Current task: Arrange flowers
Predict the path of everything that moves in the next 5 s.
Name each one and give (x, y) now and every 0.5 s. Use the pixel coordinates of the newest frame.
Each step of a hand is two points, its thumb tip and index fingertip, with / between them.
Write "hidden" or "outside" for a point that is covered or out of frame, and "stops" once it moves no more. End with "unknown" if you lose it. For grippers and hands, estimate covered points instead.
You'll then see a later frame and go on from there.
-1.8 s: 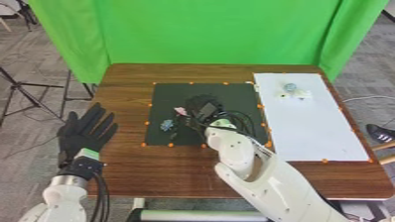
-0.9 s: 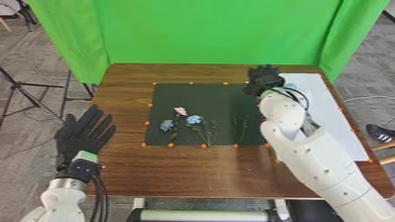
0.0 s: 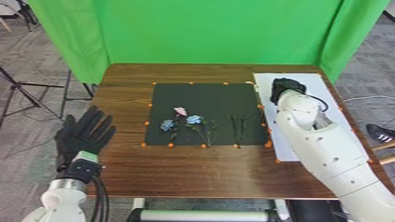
small cream flower: hidden hidden hidden (210, 107) hidden hidden (208, 118) stops
left hand: (70, 115)/(95, 107) (72, 115)/(97, 105) (75, 114)/(100, 105) (78, 113)/(104, 104) (78, 113)/(104, 105) (78, 113)/(105, 106) (78, 113)/(105, 106) (78, 114)/(104, 106) stops
right hand: (273, 101)/(277, 92) (269, 97)/(275, 90) (243, 104)/(246, 95) (217, 110)/(216, 100) (211, 115)/(209, 105) (208, 120)/(207, 109) (209, 123)/(210, 110) (217, 114)/(221, 98) (244, 106)/(248, 92) (282, 105)/(282, 95) (283, 104)/(282, 96)

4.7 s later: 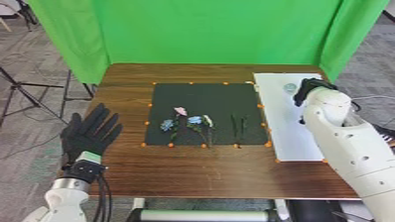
large white flower: hidden hidden (239, 100) (239, 102) (239, 106) (239, 110) stops
left hand: (76, 113)/(102, 104) (76, 113)/(103, 104) (76, 113)/(103, 105) (76, 114)/(103, 105) (75, 115)/(101, 106) (74, 116)/(99, 107) (77, 117)/(102, 108) (81, 118)/(106, 110) (85, 119)/(109, 111) (87, 120)/(112, 112) (88, 118)/(112, 110)
right hand: (297, 104)/(296, 97) (274, 104)/(272, 95) (252, 103)/(249, 93) (244, 102)/(244, 88) (246, 102)/(251, 82) (248, 101)/(257, 76) (258, 102)/(266, 81) (269, 104)/(274, 88) (277, 103)/(279, 90) (270, 97)/(269, 76) (275, 98)/(278, 83)

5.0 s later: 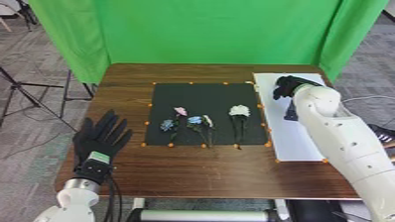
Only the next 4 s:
round pale blue flower: hidden hidden hidden (262, 112) (259, 118) (256, 124) (252, 131) stops
left hand: (88, 118)/(112, 110) (83, 117)/(108, 109) (79, 116)/(104, 107) (74, 114)/(100, 105) (72, 114)/(98, 105) (70, 114)/(96, 104) (68, 114)/(94, 104) (36, 101)/(70, 90) (18, 106)/(53, 92)
right hand: (275, 98)/(278, 83) (272, 104)/(273, 90) (269, 110)/(268, 97) (266, 116)/(264, 104) (263, 113)/(264, 100) (260, 111)/(265, 97) (257, 108)/(266, 93) (280, 88)/(291, 67) (341, 81)/(322, 59)

